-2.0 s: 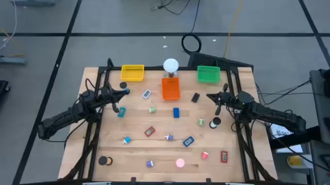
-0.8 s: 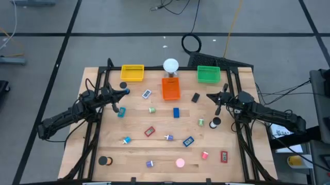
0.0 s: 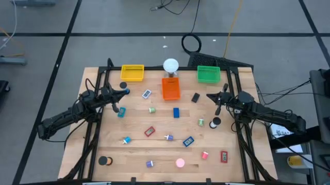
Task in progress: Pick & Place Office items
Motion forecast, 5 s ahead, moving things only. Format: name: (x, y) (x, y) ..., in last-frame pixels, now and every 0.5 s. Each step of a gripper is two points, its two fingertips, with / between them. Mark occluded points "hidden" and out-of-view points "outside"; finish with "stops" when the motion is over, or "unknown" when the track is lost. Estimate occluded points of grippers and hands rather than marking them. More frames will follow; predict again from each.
robot's left gripper: (127, 91)/(127, 92) (127, 91)/(127, 92) (127, 91)/(127, 92) (127, 91)/(127, 92) (127, 90)/(127, 91) (122, 86)/(122, 87) (116, 81)/(116, 81) (126, 79)/(126, 80) (141, 91)/(141, 91) (146, 101)/(146, 102) (148, 101)/(148, 104)

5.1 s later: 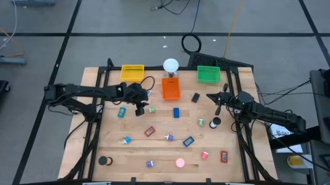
robot's left gripper: (149, 100)/(149, 103) (147, 90)/(149, 94) (146, 85)/(150, 91) (144, 87)/(149, 92) (146, 89)/(151, 95) (144, 91)/(149, 96) (146, 91)/(148, 95) (145, 91)/(148, 96) (146, 92)/(149, 96) (146, 92)/(148, 95) (135, 69)/(139, 71)

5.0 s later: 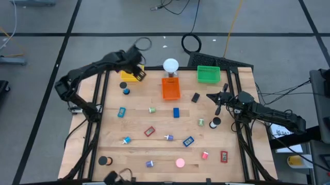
robot's left gripper: (135, 69)/(139, 71) (127, 67)/(131, 68) (127, 69)/(131, 70) (128, 71)/(132, 72) (127, 71)/(133, 73) (130, 67)/(132, 69) (144, 75)/(144, 76) (143, 83)/(144, 84) (145, 84)/(145, 85) (147, 91)/(148, 92) (148, 92)/(148, 93)

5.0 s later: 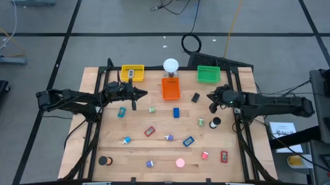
white bottle with black cap: (215, 122) (215, 122) (215, 122) (215, 122) (215, 122) (215, 122) (215, 122) (213, 122) (210, 113) hidden hidden
robot's right gripper: (207, 95)/(207, 95) (214, 105)/(215, 104) (215, 117)/(218, 113) (216, 124)/(220, 119) (218, 128)/(223, 120) (217, 126)/(222, 117) (214, 125)/(219, 117) (212, 123)/(215, 118) (208, 115)/(212, 110) (210, 85)/(215, 81) (208, 72)/(213, 69)

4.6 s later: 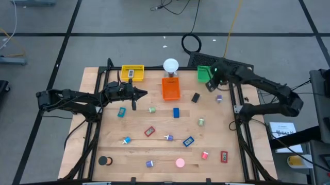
robot's left gripper: (148, 92)/(148, 93) (148, 92)/(148, 93) (148, 92)/(148, 93) (148, 92)/(148, 93) (148, 92)/(148, 93) (148, 92)/(148, 93) (148, 92)/(148, 93) (148, 92)/(148, 93) (148, 91)/(148, 92) (150, 102)/(150, 103) (148, 109)/(149, 112)
robot's right gripper: (211, 80)/(216, 77) (208, 71)/(212, 68) (211, 69)/(216, 66) (211, 70)/(216, 67) (211, 71)/(216, 68) (211, 69)/(218, 65) (215, 65)/(220, 62) (199, 76)/(199, 76) (189, 80)/(189, 80) (185, 88)/(185, 88) (183, 88)/(183, 88)

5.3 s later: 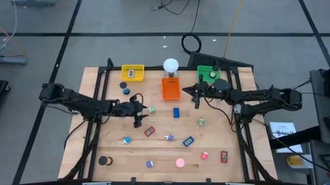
robot's left gripper: (148, 108)/(149, 115) (152, 105)/(154, 114) (153, 108)/(154, 113) (147, 107)/(147, 111) (144, 108)/(144, 112) (146, 107)/(146, 112) (140, 108)/(140, 112) (133, 109)/(133, 113) (130, 109)/(130, 113) (130, 107)/(130, 113) (132, 104)/(132, 112)

